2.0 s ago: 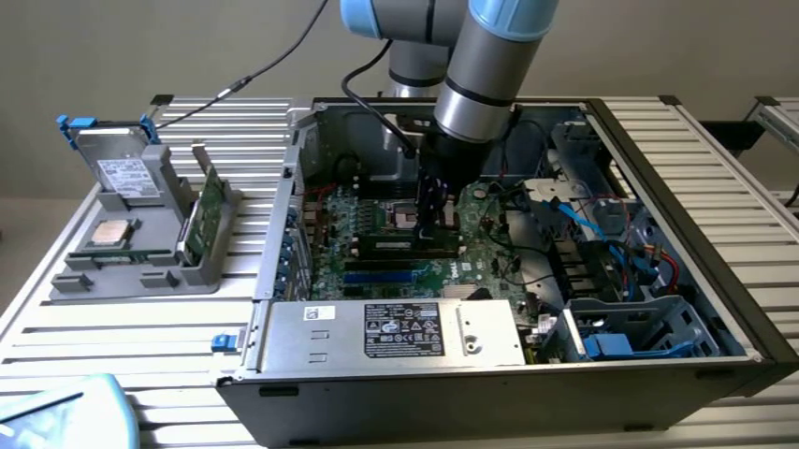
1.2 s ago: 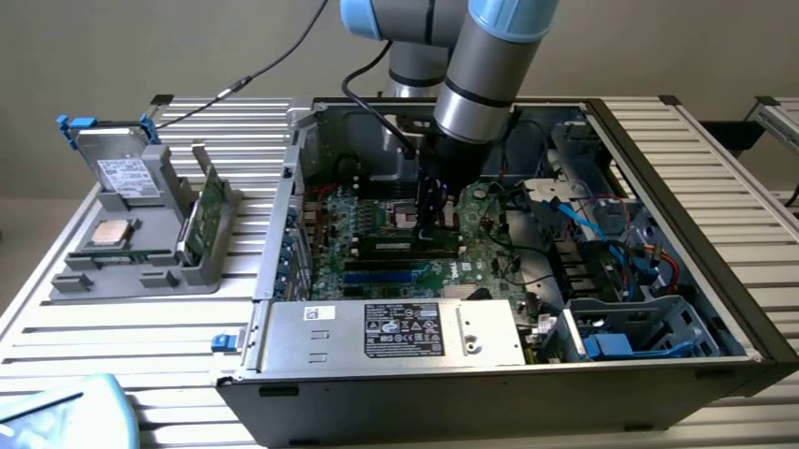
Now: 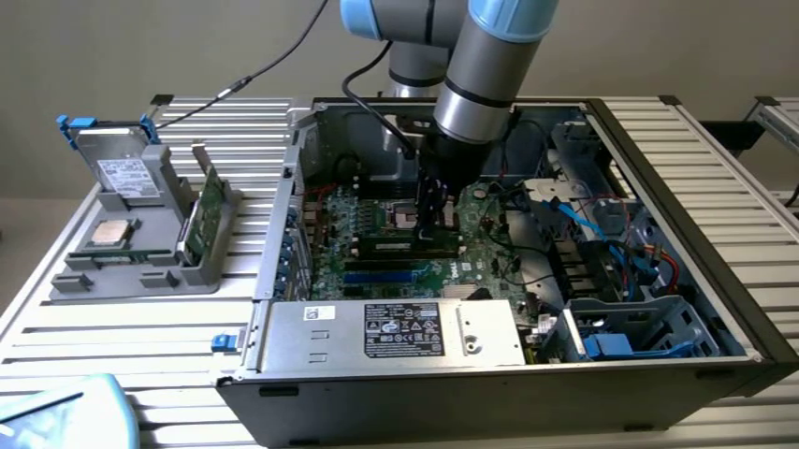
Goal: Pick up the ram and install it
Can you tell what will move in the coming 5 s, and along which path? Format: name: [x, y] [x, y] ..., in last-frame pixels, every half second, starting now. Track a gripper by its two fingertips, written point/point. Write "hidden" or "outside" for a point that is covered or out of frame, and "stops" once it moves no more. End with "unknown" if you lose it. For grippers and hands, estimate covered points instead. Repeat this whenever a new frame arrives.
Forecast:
gripper: [418, 244]/[418, 246] [417, 242]/[419, 248] [416, 236]/[421, 254] [416, 227]/[422, 248] [417, 224]/[422, 244] [422, 223]/[427, 243] [426, 221]/[431, 241] [422, 216]/[427, 235] [415, 213]/[419, 233] stops

